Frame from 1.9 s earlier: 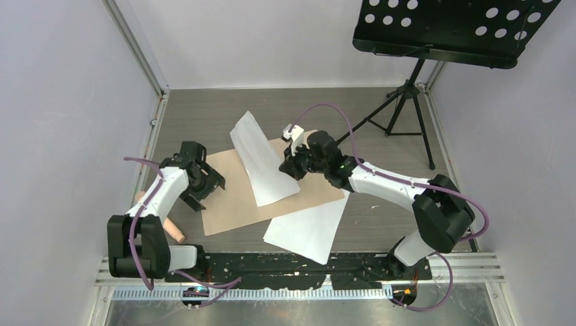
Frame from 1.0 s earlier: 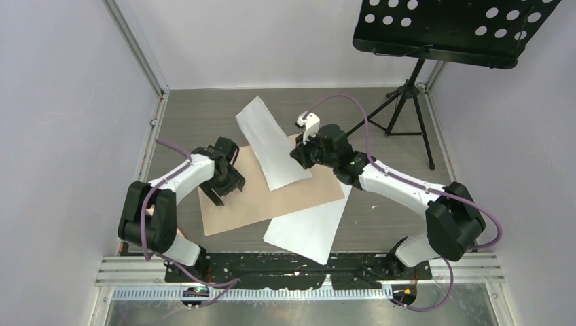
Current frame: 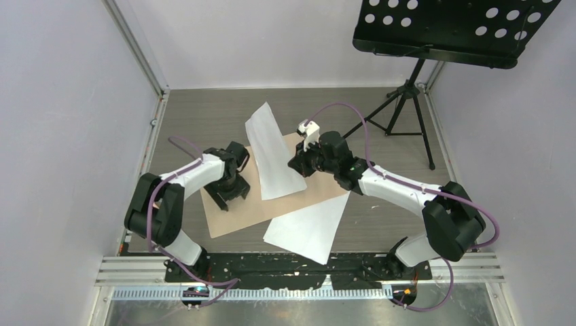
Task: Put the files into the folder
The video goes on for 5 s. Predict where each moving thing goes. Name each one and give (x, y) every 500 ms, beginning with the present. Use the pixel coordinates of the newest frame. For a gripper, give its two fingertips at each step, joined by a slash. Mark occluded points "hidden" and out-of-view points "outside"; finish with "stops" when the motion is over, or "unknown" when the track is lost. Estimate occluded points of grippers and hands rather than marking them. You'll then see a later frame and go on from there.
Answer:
white paper sheet: (275, 156) (276, 159) (278, 161) (273, 165) (264, 170) (270, 155) (272, 153) (270, 158) (272, 153) (284, 142) (300, 145)
robot's left gripper: (227, 208)/(242, 197) (227, 205)/(238, 195) (232, 203)/(232, 203) (233, 203)/(234, 202) (239, 201)/(239, 201) (233, 193)/(234, 193) (205, 212)/(222, 192) (215, 204)/(229, 184) (215, 204)/(229, 184) (207, 202)/(224, 184) (203, 201)/(223, 185)
robot's right gripper: (289, 164)/(289, 164) (289, 166)/(290, 166) (291, 171)/(292, 170) (285, 173)/(285, 173) (277, 176)/(278, 175) (292, 156)/(292, 156) (286, 157)/(287, 157) (286, 162)/(286, 162) (289, 162)/(290, 162) (313, 134)/(314, 134) (331, 143)/(331, 142)

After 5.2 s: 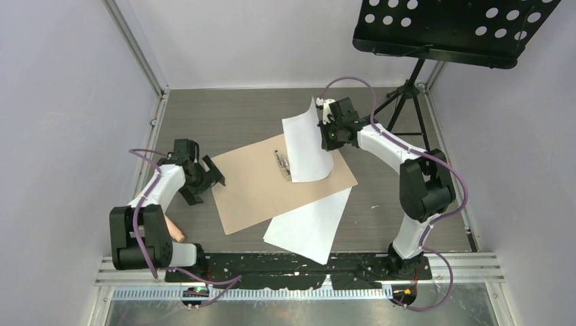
white paper sheet: (306, 147) (306, 158) (309, 160) stops
robot's left gripper: (202, 200)/(223, 184) (201, 200)/(221, 185) (201, 197)/(223, 183) (204, 196)/(226, 183) (207, 193)/(231, 182) (238, 204)/(263, 202) (256, 230)/(280, 234) (268, 234)/(288, 239) (279, 238)/(291, 241) (283, 241)/(283, 241) (285, 237)/(285, 237)
robot's right gripper: (324, 147)/(324, 147) (325, 158)/(326, 157) (330, 161)/(331, 161) (327, 161)/(327, 160) (323, 161)/(335, 156) (335, 162)/(360, 157) (325, 223)/(350, 224) (316, 241)/(338, 249) (310, 240)/(327, 252) (317, 233)/(334, 246) (327, 219)/(343, 234)

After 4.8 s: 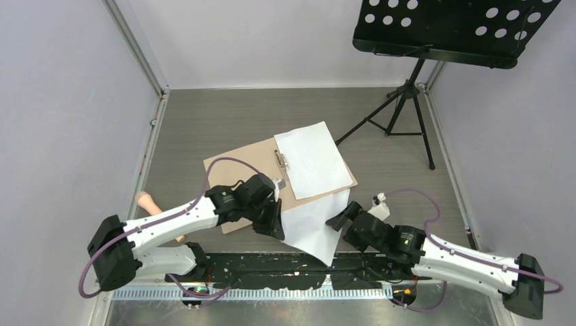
white paper sheet: (313, 160) (312, 160) (312, 160) hidden (312, 160) (315, 166) (316, 173) stops
white paper sheet: (314, 221) (315, 224) (324, 219) (312, 167) (350, 150) (340, 142) (337, 138) (332, 145) (327, 161) (319, 175) (316, 179)
robot's left gripper: (284, 237)/(284, 237) (284, 240)/(284, 240) (267, 235)/(284, 238) (260, 179)/(280, 175) (272, 157)/(286, 155) (279, 165)/(286, 164) (279, 176)/(284, 176) (279, 172)/(286, 172) (271, 170)/(281, 169) (270, 176)/(280, 175) (268, 178)/(277, 177)
robot's right gripper: (327, 223)/(344, 237) (322, 217)/(335, 232) (331, 208)/(331, 208) (325, 161)/(325, 161) (350, 146)/(351, 146) (343, 140)/(344, 139) (340, 137)/(340, 137) (336, 139)/(337, 139) (331, 154)/(332, 154) (337, 168)/(338, 168) (330, 174)/(331, 174)

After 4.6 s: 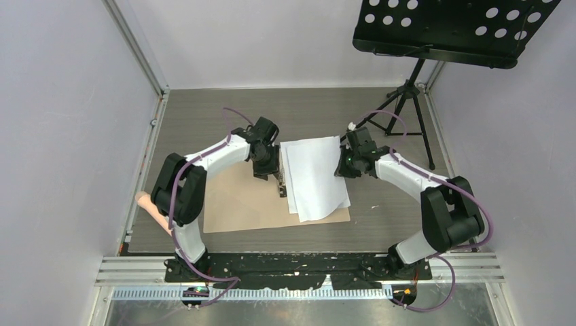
white paper sheet: (316, 176) (316, 176) (315, 177) (315, 177) (315, 177) hidden hidden hidden hidden hidden (309, 186)
white paper sheet: (317, 178) (316, 179) (316, 180) (315, 181) (315, 181) (312, 184) (310, 186) stops
robot's left gripper: (269, 178)/(278, 177) (268, 178)/(277, 177) (271, 178)/(280, 177) (269, 178)/(281, 175) (270, 180)/(282, 177) (271, 180)/(282, 177) (268, 161)/(283, 158) (294, 127)/(302, 125) (303, 133)/(305, 132) (307, 142)/(307, 142) (305, 147)/(305, 147)
robot's right gripper: (336, 174)/(337, 174) (330, 175)/(331, 175) (330, 175)/(352, 178) (324, 164)/(346, 168) (317, 144)/(338, 147) (312, 152)/(333, 154) (320, 157)/(342, 160) (326, 207)/(337, 207) (325, 228)/(331, 228) (326, 230)/(331, 230) (322, 227)/(326, 227)

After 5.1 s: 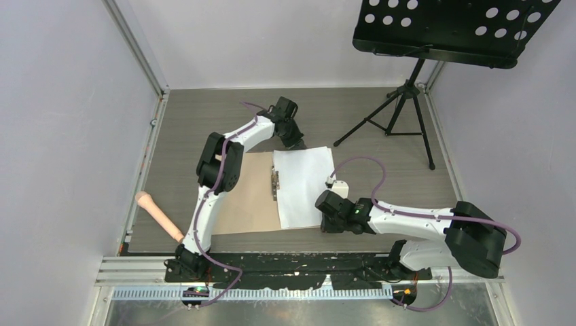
robot's left gripper: (306, 148)/(306, 147) (306, 148)/(308, 147) (305, 138)/(314, 134) (272, 138)/(280, 135) (253, 167)/(256, 166) (254, 165)/(257, 164) (262, 162)/(265, 161) (263, 171)/(269, 169) (269, 200)/(276, 198) (266, 164)/(275, 162) (263, 163)/(271, 161)
robot's right gripper: (322, 227)/(326, 227) (320, 227)/(325, 227) (315, 224)/(324, 224) (299, 191)/(307, 191) (275, 156)/(281, 156) (276, 162)/(279, 162) (277, 163)/(280, 163) (274, 159)/(277, 160) (285, 155)/(291, 155) (281, 186)/(287, 186) (276, 177)/(282, 176)

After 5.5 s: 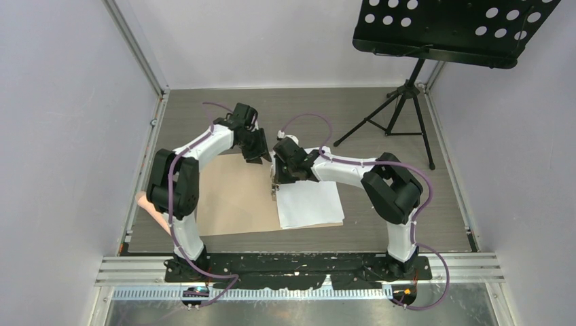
robot's left gripper: (263, 162)/(270, 159) (263, 161)/(270, 158) (266, 160)/(270, 159) (270, 167)/(272, 166) (271, 179)/(273, 178) (266, 183)/(270, 182) (267, 186)/(271, 185) stops
robot's right gripper: (276, 182)/(278, 181) (275, 186)/(278, 186) (276, 188)/(279, 187) (277, 190)/(281, 189) (276, 189)/(279, 189) (276, 189)/(278, 189) (275, 189)/(278, 188) (274, 189)/(277, 189) (276, 188)/(280, 188) (274, 186)/(278, 186) (274, 193)/(277, 193)

